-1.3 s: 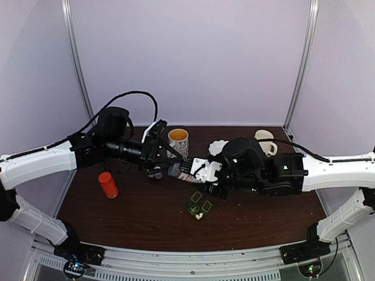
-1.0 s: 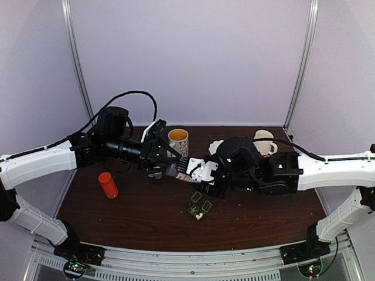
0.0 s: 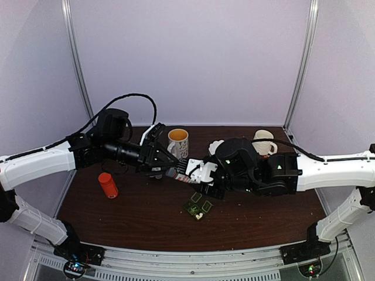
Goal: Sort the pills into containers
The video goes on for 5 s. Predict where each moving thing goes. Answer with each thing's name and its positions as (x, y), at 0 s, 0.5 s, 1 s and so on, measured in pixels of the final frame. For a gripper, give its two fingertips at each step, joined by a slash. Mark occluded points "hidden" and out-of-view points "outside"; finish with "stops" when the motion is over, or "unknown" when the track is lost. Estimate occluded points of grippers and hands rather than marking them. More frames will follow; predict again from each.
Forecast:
grey-capped pill bottle: (185, 174) (182, 180) (180, 185) (178, 193) (180, 196) (186, 192) (201, 172) (200, 171) (197, 173) (195, 174) (195, 175)
robot's left gripper: (173, 170)/(179, 163) (172, 170)/(177, 165) (169, 172)/(171, 181) (167, 180)/(163, 197) (167, 196)/(165, 201) (158, 174)/(155, 210) (161, 158)/(171, 167) (178, 166)/(185, 161) (183, 171)/(189, 165) (183, 172)/(191, 166) (182, 170)/(188, 165)
robot's right gripper: (191, 183)/(196, 167) (191, 184)/(194, 167) (186, 194)/(186, 181) (184, 205)/(180, 197) (191, 211)/(183, 204) (194, 206)/(189, 197) (203, 185)/(206, 170) (204, 184)/(208, 167) stops

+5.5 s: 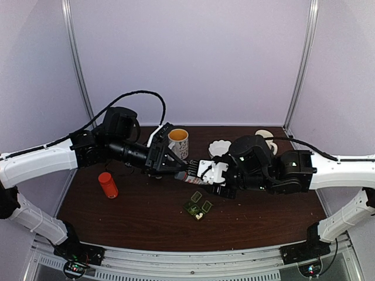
grey-capped pill bottle: (193, 176) (192, 176) (192, 176) (190, 180) (187, 184) (187, 186) (187, 187) (179, 180) (155, 173) (138, 175) (136, 178)
robot's left gripper: (179, 172)/(186, 168) (178, 173)/(186, 169) (179, 173)/(184, 170) (177, 173)/(183, 172) (171, 176)/(175, 184) (170, 165)/(176, 188) (181, 175)/(180, 194) (178, 177)/(179, 188) (142, 166)/(151, 173) (133, 171)/(142, 177) (130, 165)/(143, 174)
robot's right gripper: (201, 184)/(204, 167) (200, 185)/(203, 169) (199, 186)/(203, 169) (197, 189)/(199, 174) (194, 197)/(192, 183) (193, 200)/(192, 186) (193, 202)/(190, 188) (193, 206)/(190, 182) (199, 193)/(206, 165) (203, 182)/(216, 157) (202, 184)/(218, 165)

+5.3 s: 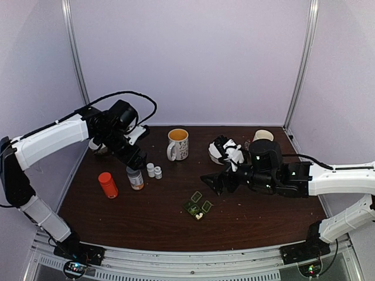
robot's left gripper: (129, 157)/(145, 167) (135, 160)/(156, 171) (155, 170)/(169, 177) (180, 184)/(188, 189) (185, 195)/(192, 200) (186, 197)/(191, 201) (187, 199)/(192, 203) (186, 201)/(190, 204) (187, 202)/(189, 204) stops
robot's right gripper: (201, 177)/(219, 160) (208, 166)/(229, 155) (211, 180)/(228, 170) (214, 190)/(229, 183) (211, 196)/(227, 190) (210, 199)/(224, 193) (205, 203)/(218, 198) (203, 206)/(213, 201) (200, 209)/(209, 205) (198, 211)/(203, 209) (197, 215)/(199, 214)

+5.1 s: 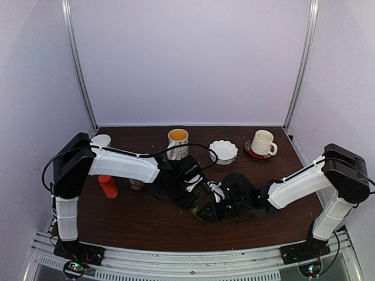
grey-capped pill bottle: (135, 178) (135, 178) (135, 178) (135, 178) (135, 178) (135, 178) (135, 178) (135, 178) (128, 177) (118, 175) (117, 174)
robot's left gripper: (189, 204)/(189, 205) (190, 203)/(190, 204) (191, 201)/(193, 203) (187, 192)/(193, 196) (172, 177)/(181, 183) (133, 160)/(155, 170) (124, 160)/(145, 169) (128, 167)/(142, 173) (122, 166)/(133, 170) (109, 164)/(127, 169) (120, 149)/(136, 154)
robot's right gripper: (198, 214)/(199, 214) (197, 215)/(197, 215) (203, 207)/(203, 207) (214, 204)/(215, 203) (214, 203)/(217, 201) (210, 200)/(214, 197) (210, 200)/(214, 197) (210, 199)/(215, 196) (211, 198)/(216, 195) (209, 194)/(213, 191) (211, 194)/(216, 190)

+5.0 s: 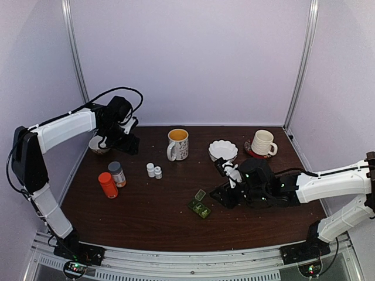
robot's left gripper: (122, 148)/(137, 153) (137, 152)/(149, 157) (143, 155)/(155, 160) (147, 160)/(158, 164) (147, 164)/(156, 167) (149, 164)/(156, 167) (145, 164)/(156, 168) (143, 164)/(154, 169) (146, 159)/(154, 166) (147, 163)/(154, 170) (148, 164)/(153, 169)

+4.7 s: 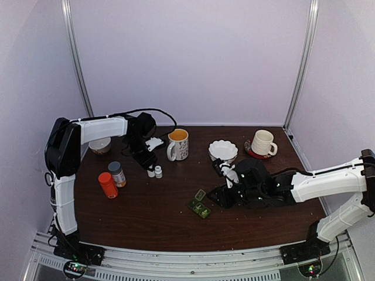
small white pill bottle: (151, 170) (150, 170) (149, 168) (155, 164) (171, 174) (179, 181) (179, 178) (183, 176) (188, 177) (186, 187) (177, 194)
robot's left gripper: (147, 164)/(153, 170) (149, 165)/(153, 169) (148, 164)/(152, 167) (152, 159)/(156, 161) (170, 167)/(172, 170) (176, 174)/(175, 178) (177, 172)/(176, 176) (180, 170)/(181, 172) (181, 172)/(190, 172) (158, 143)/(158, 171) (165, 164)/(153, 195)
robot's right gripper: (207, 195)/(213, 192) (207, 195)/(213, 192) (206, 195)/(212, 192) (200, 192)/(207, 187) (192, 192)/(198, 176) (182, 191)/(186, 176) (178, 189)/(180, 183) (180, 186)/(185, 179) (189, 186)/(194, 178) (184, 199)/(188, 190) (178, 203)/(179, 195)

